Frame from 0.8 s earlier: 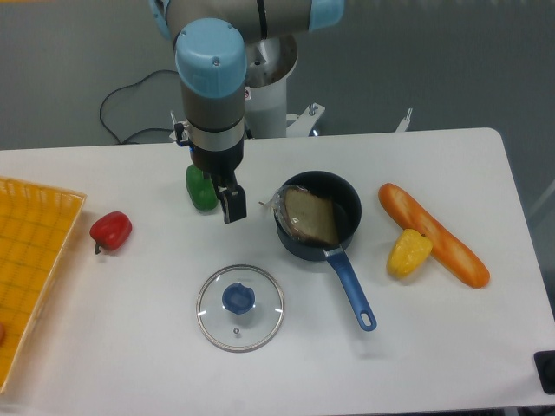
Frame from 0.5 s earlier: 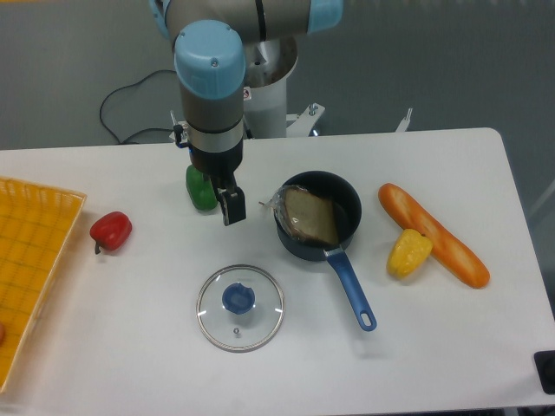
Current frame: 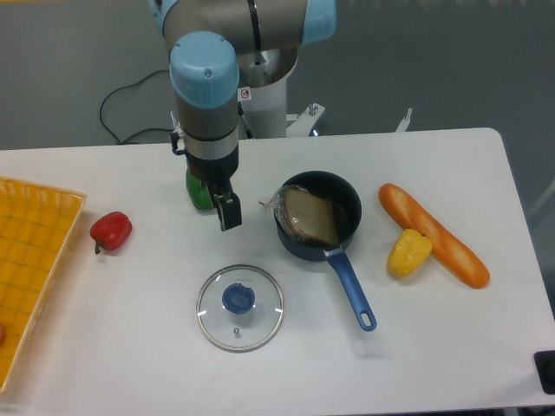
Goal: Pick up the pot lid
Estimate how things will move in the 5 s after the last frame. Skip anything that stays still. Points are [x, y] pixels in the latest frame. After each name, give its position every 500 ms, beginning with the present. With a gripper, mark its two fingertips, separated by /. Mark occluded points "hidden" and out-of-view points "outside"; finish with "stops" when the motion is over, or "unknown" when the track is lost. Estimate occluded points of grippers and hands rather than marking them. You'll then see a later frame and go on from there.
gripper: [226, 227]/[207, 186] [219, 231]/[192, 194] [232, 246]/[196, 214] [252, 275]/[210, 251] [272, 287]/[228, 266] [277, 295]/[234, 275] [273, 303]/[229, 287] [269, 306]/[226, 290] [266, 307]/[223, 291] stops

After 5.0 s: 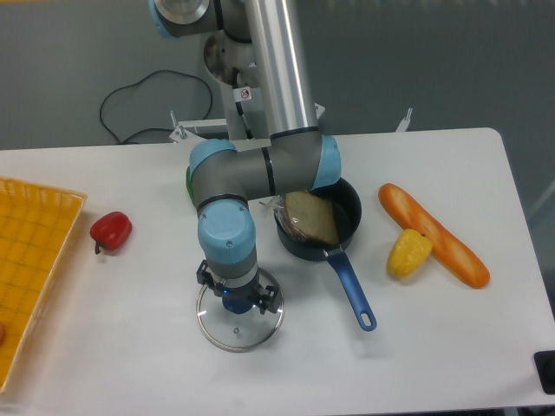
glass pot lid with blue knob: [240, 308] [240, 308] [240, 308] [240, 308] [240, 308] [240, 308] [242, 309] [241, 308] [233, 299] [218, 291] [202, 288]
gripper: [263, 309]/[221, 292] [263, 309]/[221, 292] [265, 309]/[223, 292] [262, 310]/[221, 293] [262, 310]/[220, 293] [261, 310]/[222, 294] [255, 309]/[227, 297] [254, 311]/[228, 300] [250, 301]/[226, 286] [220, 290]/[198, 272] [201, 288]/[180, 268]

